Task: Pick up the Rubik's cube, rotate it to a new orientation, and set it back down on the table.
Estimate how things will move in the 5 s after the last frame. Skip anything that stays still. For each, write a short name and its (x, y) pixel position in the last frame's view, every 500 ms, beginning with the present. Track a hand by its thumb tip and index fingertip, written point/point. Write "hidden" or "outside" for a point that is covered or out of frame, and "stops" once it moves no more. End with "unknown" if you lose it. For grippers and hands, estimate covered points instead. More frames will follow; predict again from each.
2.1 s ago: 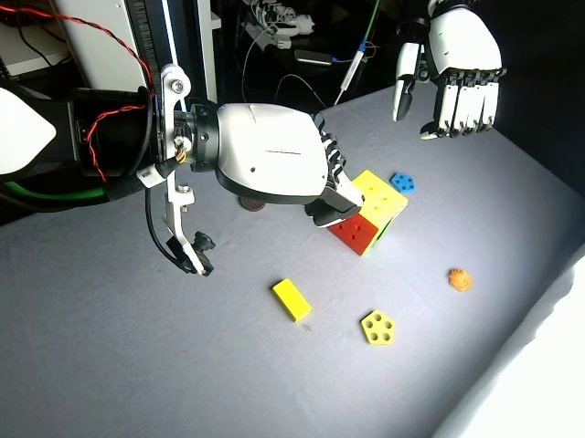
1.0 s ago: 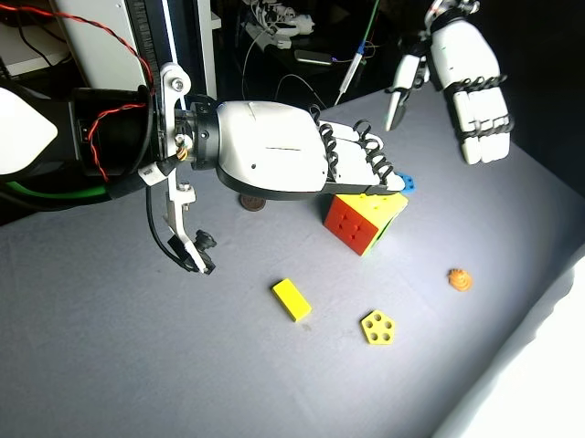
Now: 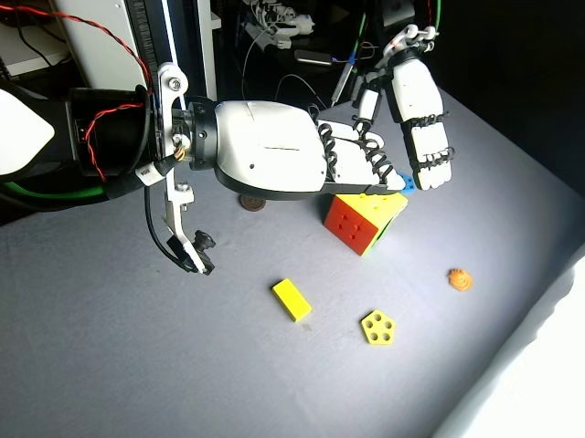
right robot hand: (359, 155)/(424, 188) (355, 163)/(417, 198) (355, 171)/(417, 209) (352, 174)/(413, 215) (351, 176)/(411, 221) (349, 178)/(409, 228) (348, 180)/(406, 233) (348, 182)/(408, 236) (349, 182)/(407, 237) (350, 182)/(405, 238) (349, 180)/(396, 234)

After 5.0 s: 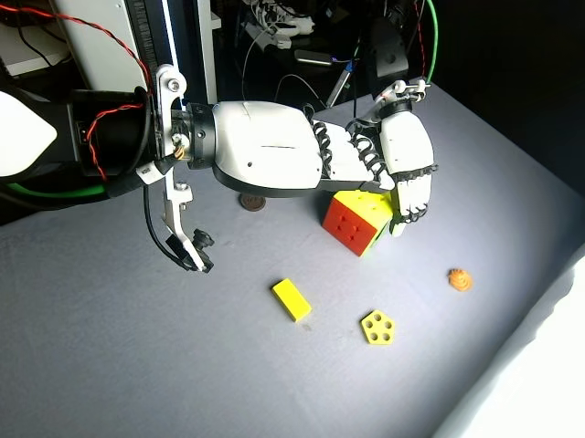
Rubik's cube: (363, 213) (367, 208) (366, 203) (364, 199) (365, 197) (366, 196) (366, 196) (366, 196) (369, 197) (374, 198) (379, 199)
left robot hand: (312, 143)/(375, 149) (313, 153)/(378, 164) (312, 154)/(369, 165) (311, 156)/(359, 166) (309, 155)/(353, 164) (306, 154)/(348, 162) (303, 158)/(340, 166) (300, 163)/(333, 171) (300, 166)/(332, 176) (302, 171)/(334, 183) (308, 173)/(341, 187)
right robot hand: (349, 180)/(396, 234) (355, 172)/(401, 229) (352, 167)/(401, 226) (349, 162)/(401, 224) (349, 160)/(402, 223) (350, 160)/(404, 223) (350, 161)/(404, 223) (349, 161)/(403, 223) (350, 163)/(406, 223) (354, 165)/(411, 224) (359, 169)/(420, 224)

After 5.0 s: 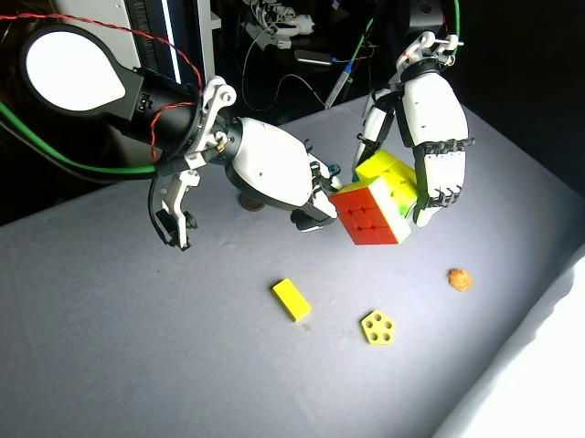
Rubik's cube: (379, 199) (386, 200) (387, 200) (381, 199) (372, 197) (379, 203) (380, 210) (374, 215) (374, 217) stops
left robot hand: (308, 173)/(341, 187) (315, 180)/(346, 194) (317, 183)/(345, 199) (307, 183)/(337, 205) (292, 180)/(326, 211) (293, 172)/(338, 212) (293, 163)/(351, 207) (296, 162)/(355, 202) (297, 162)/(356, 203) (297, 162)/(356, 203) (299, 167)/(351, 206)
right robot hand: (359, 169)/(420, 224) (365, 170)/(429, 223) (365, 170)/(429, 224) (360, 167)/(421, 224) (353, 163)/(409, 224) (363, 171)/(414, 228) (366, 180)/(413, 235) (358, 185)/(405, 239) (356, 188)/(406, 240) (344, 184)/(417, 243) (354, 170)/(428, 230)

